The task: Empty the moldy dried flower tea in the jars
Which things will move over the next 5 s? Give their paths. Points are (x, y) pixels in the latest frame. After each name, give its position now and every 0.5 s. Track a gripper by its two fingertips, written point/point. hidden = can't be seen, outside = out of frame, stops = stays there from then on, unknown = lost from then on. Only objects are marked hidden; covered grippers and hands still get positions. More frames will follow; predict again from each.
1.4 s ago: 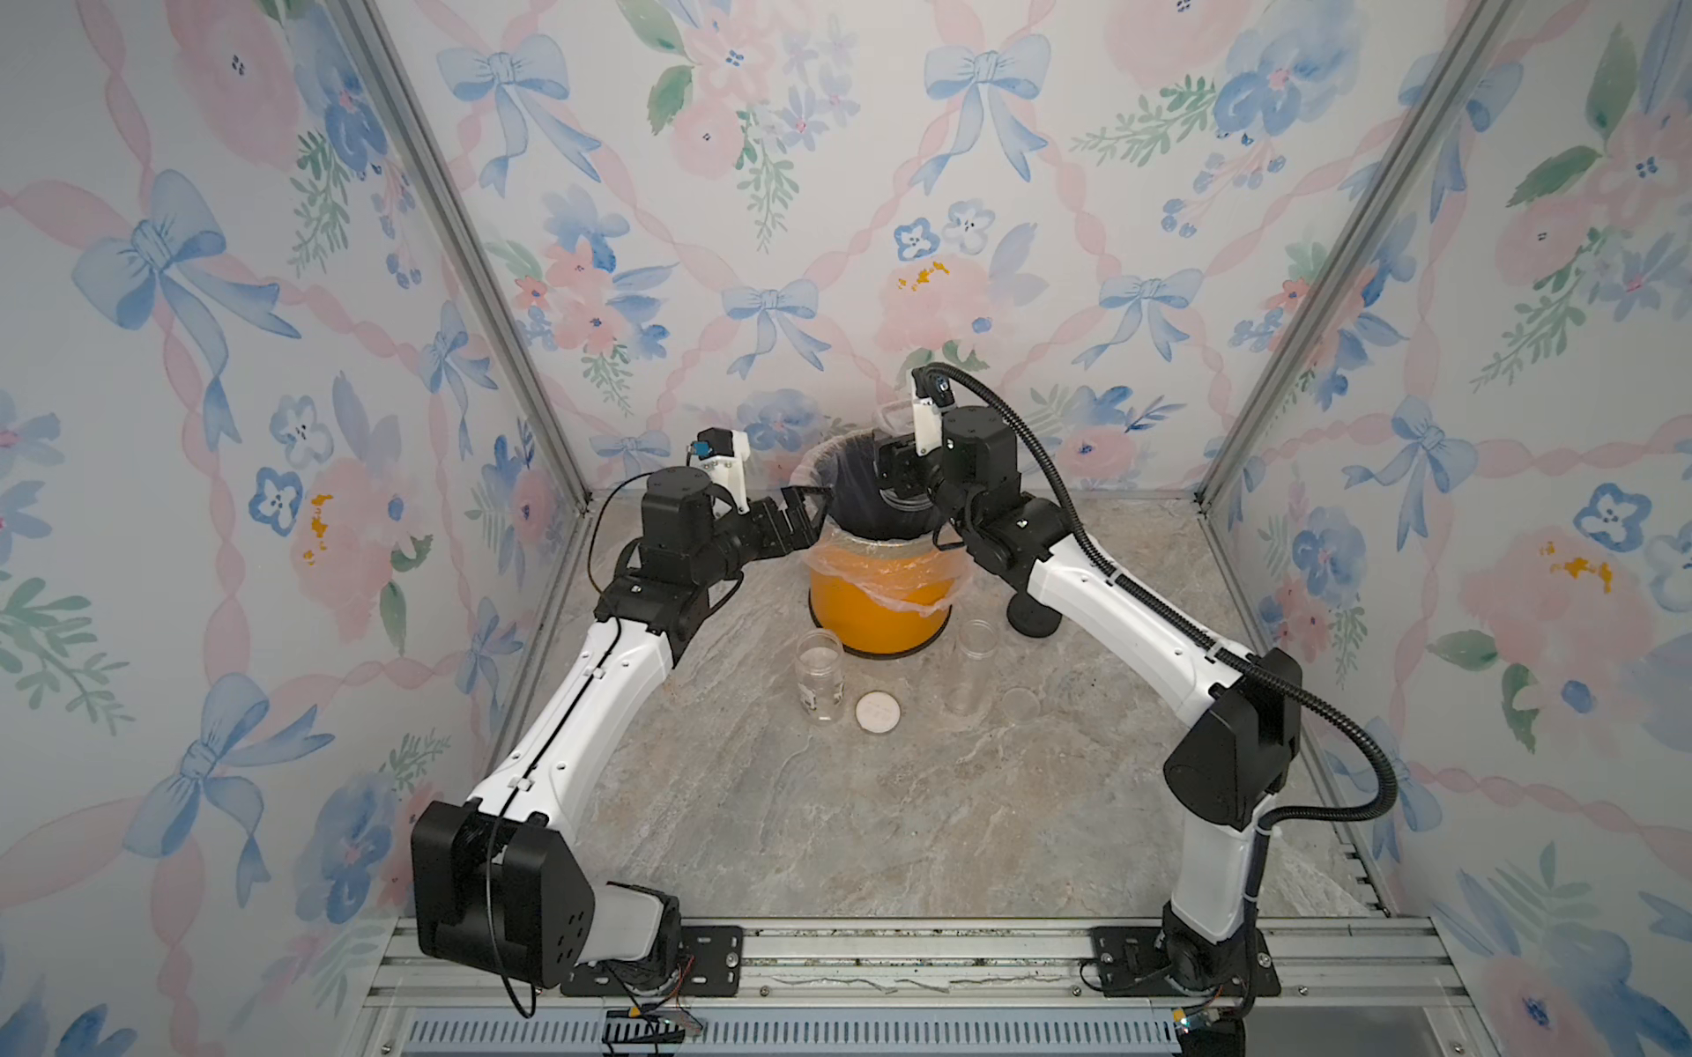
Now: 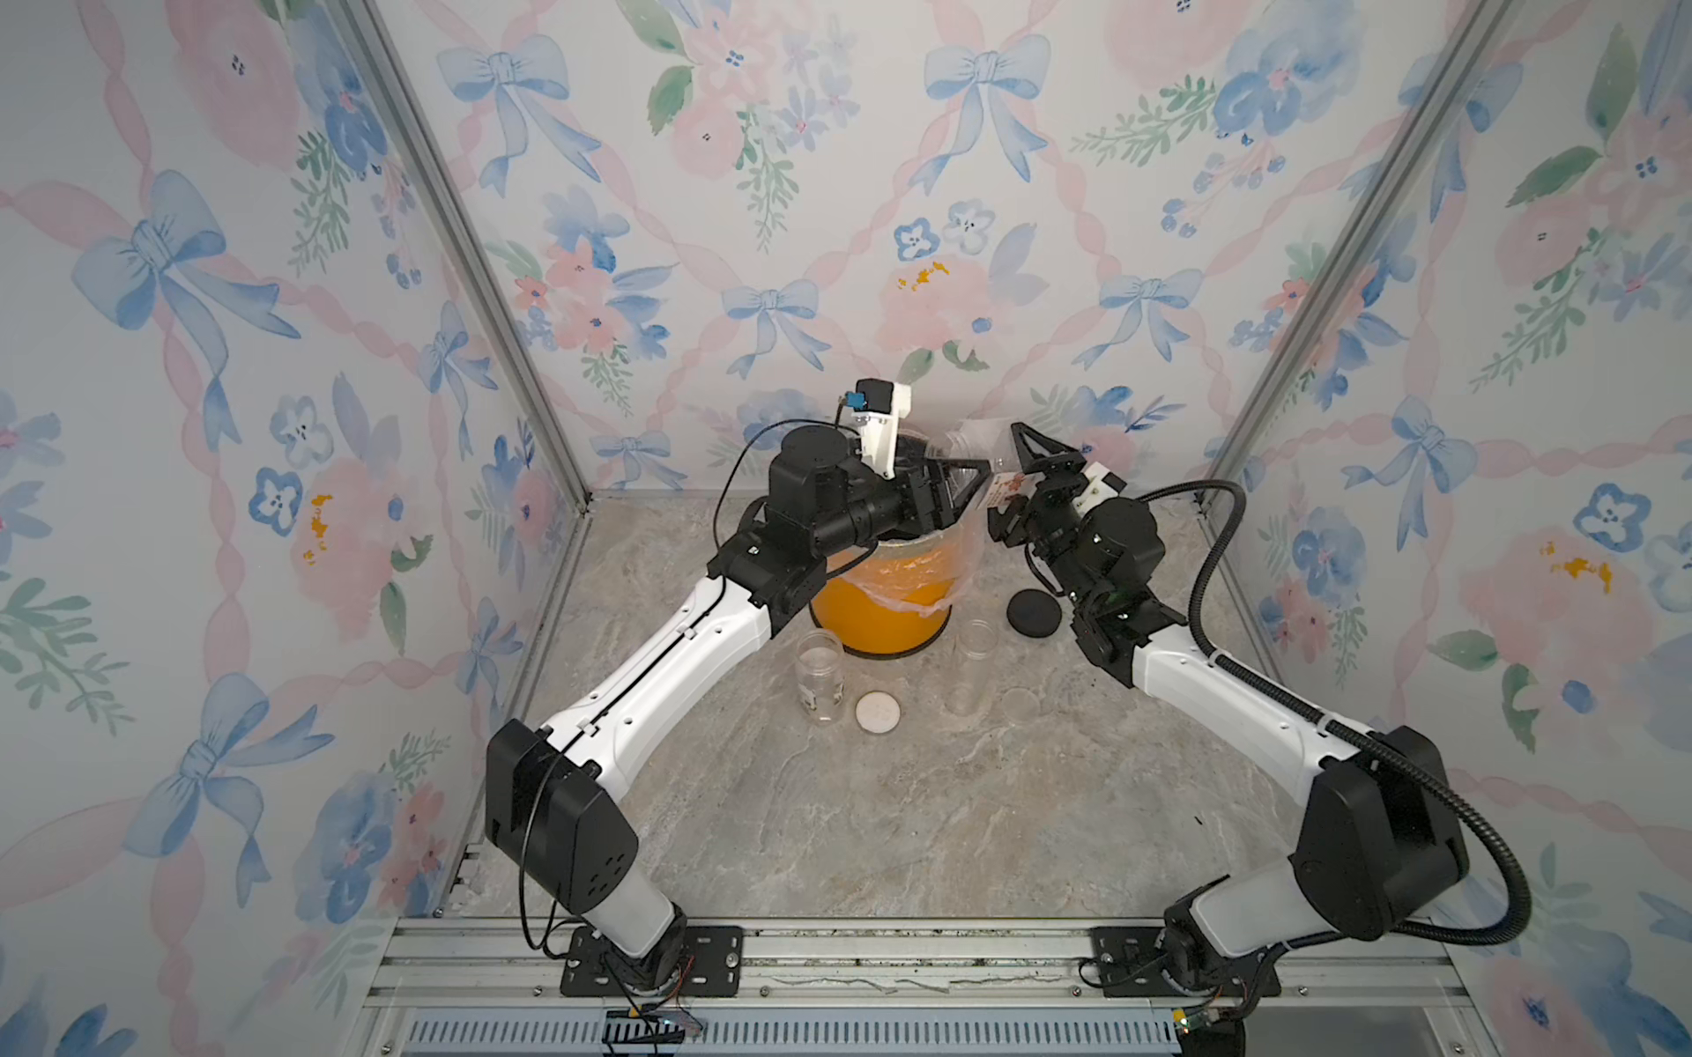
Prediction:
clear jar with label: (986, 468) (1007, 484) (1036, 504) hidden hidden hidden hidden (1104, 691) (1092, 698) stops
robot's left gripper: (944, 464)/(986, 467) (984, 488)/(1014, 492) (1058, 518)/(1063, 519) (1098, 551)/(1104, 553) (1149, 623)/(1155, 625) (1143, 664)/(1148, 666) (1129, 673)/(1144, 678) (1114, 662)/(1145, 672) (1110, 616)/(1167, 634) (1074, 505)/(1155, 534) (969, 531)/(1046, 562)
robot's right gripper: (1016, 426)/(990, 473) (1018, 461)/(992, 507) (1062, 473)/(1022, 520) (1200, 572)/(1228, 625) (1209, 614)/(1250, 670) (1202, 624)/(1235, 679) (1161, 636)/(1194, 687) (1143, 651)/(1174, 700) (1143, 667)/(1167, 719) (1168, 679)/(1181, 713) (1113, 736)/(1123, 756)

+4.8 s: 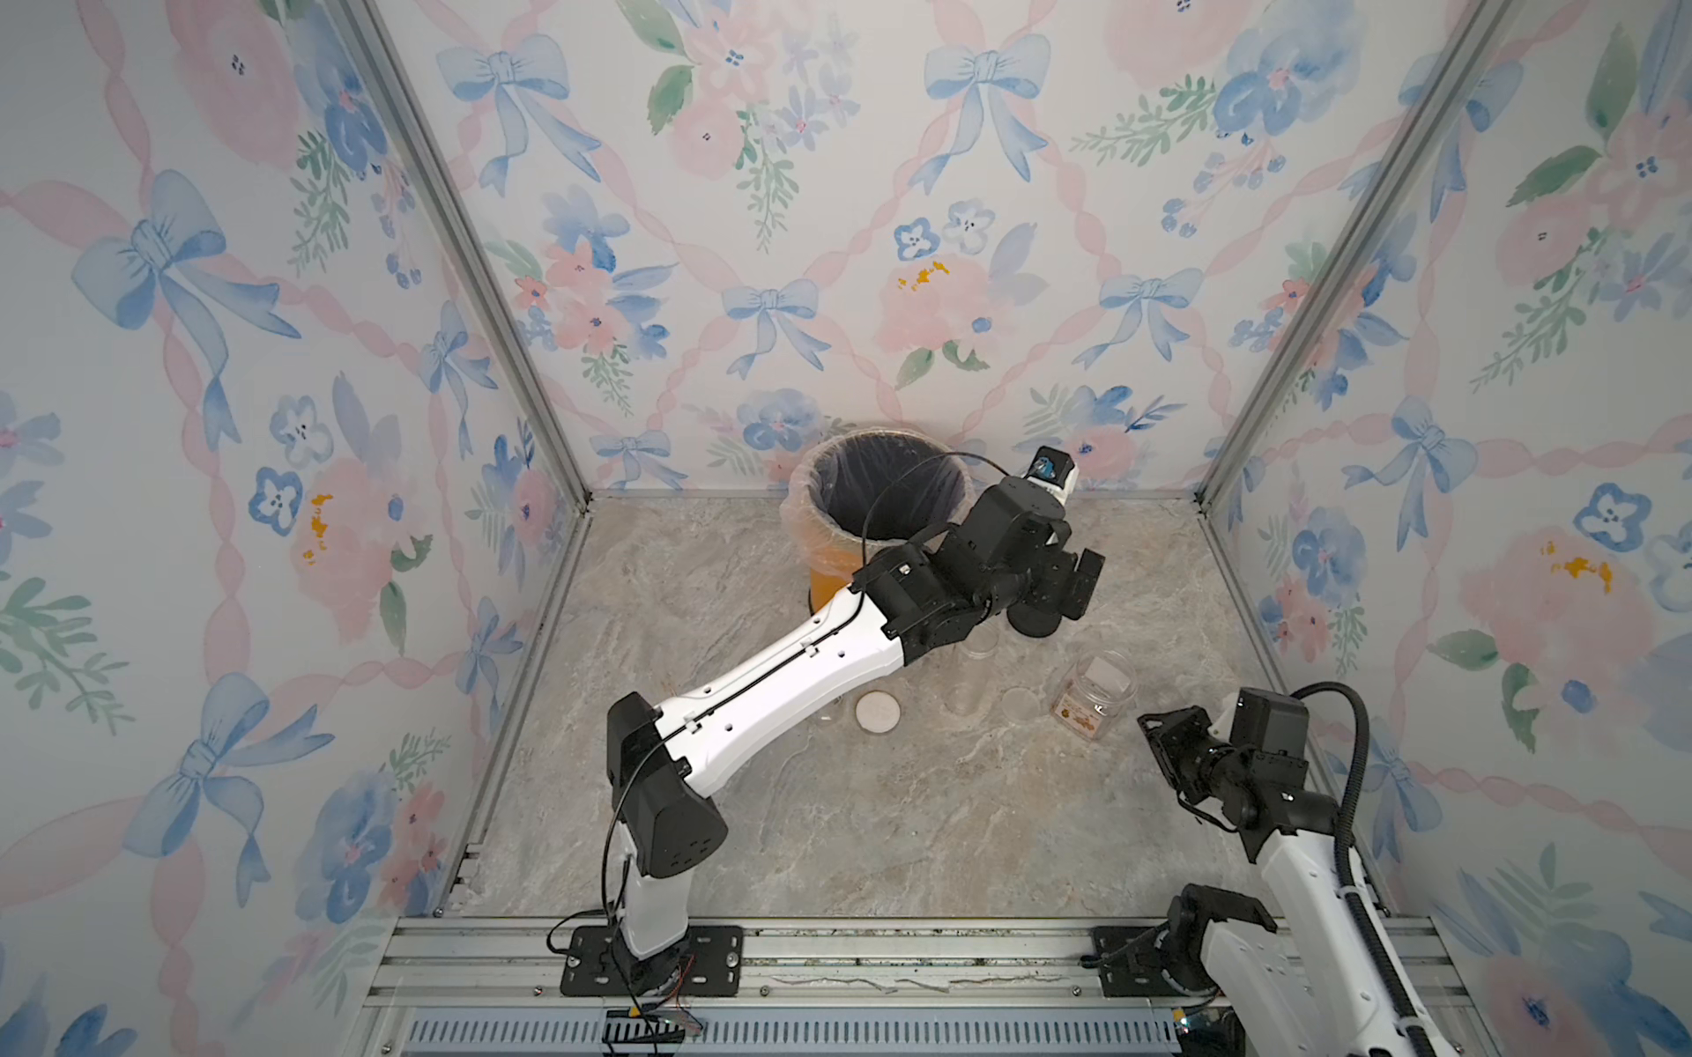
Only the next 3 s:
clear jar with label: (1092, 698) (1081, 684) (1073, 675) (1064, 665) (1057, 660) stops
robot's left gripper: (1017, 528)/(1095, 561) (880, 529)/(960, 552) (673, 577)/(753, 562) (618, 665)/(687, 638) (621, 671)/(690, 649) (641, 643)/(710, 630) unknown
robot's right gripper: (1141, 718)/(1151, 739) (1097, 713)/(1108, 735) (1096, 681)/(1116, 715) (1160, 651)/(1218, 690) (1094, 660)/(1157, 666) (1091, 662)/(1155, 664) unknown

